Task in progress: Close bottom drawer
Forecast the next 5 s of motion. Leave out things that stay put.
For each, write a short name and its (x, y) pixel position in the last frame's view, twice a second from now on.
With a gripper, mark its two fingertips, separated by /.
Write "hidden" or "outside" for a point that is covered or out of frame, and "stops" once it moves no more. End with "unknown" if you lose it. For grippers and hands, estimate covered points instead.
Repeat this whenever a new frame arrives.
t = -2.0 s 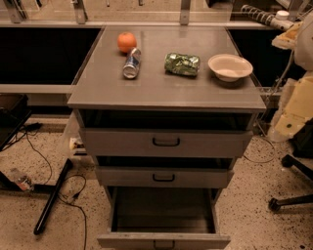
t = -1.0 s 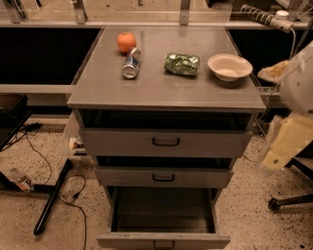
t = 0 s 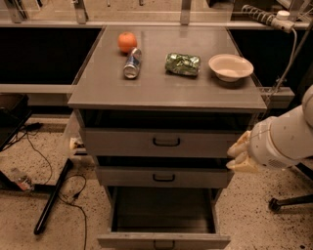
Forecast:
robot gripper: (228, 153)/(227, 166) (229, 158)/(229, 163) (228, 161)/(228, 166) (218, 175)/(218, 180) (210, 186)/(210, 191) (211, 186)/(211, 190) (217, 184)/(217, 187) (215, 191)/(214, 195) (212, 204)/(211, 208) (209, 215)/(209, 219) (207, 221)/(206, 224)

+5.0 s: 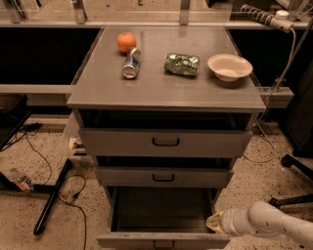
grey drawer with black handle: (164, 218) (164, 218) (164, 218) (164, 218) (164, 218) (164, 218) (164, 218) (163, 208) (163, 199) (163, 194) (163, 191)
robot gripper: (207, 221)/(206, 224) (199, 231)/(199, 235) (195, 238)/(194, 241) (192, 242)/(191, 245) (189, 246)/(188, 248) (189, 246)/(188, 248) (189, 242)/(188, 248) (190, 231)/(187, 248) (187, 224)/(185, 245) (187, 214)/(186, 221) (189, 201)/(189, 204)

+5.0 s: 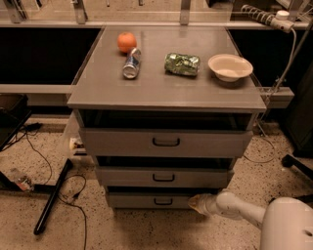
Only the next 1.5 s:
robot gripper: (189, 201)/(189, 204) (190, 201)/(189, 204) (196, 198)/(191, 216) (198, 199)/(190, 229)

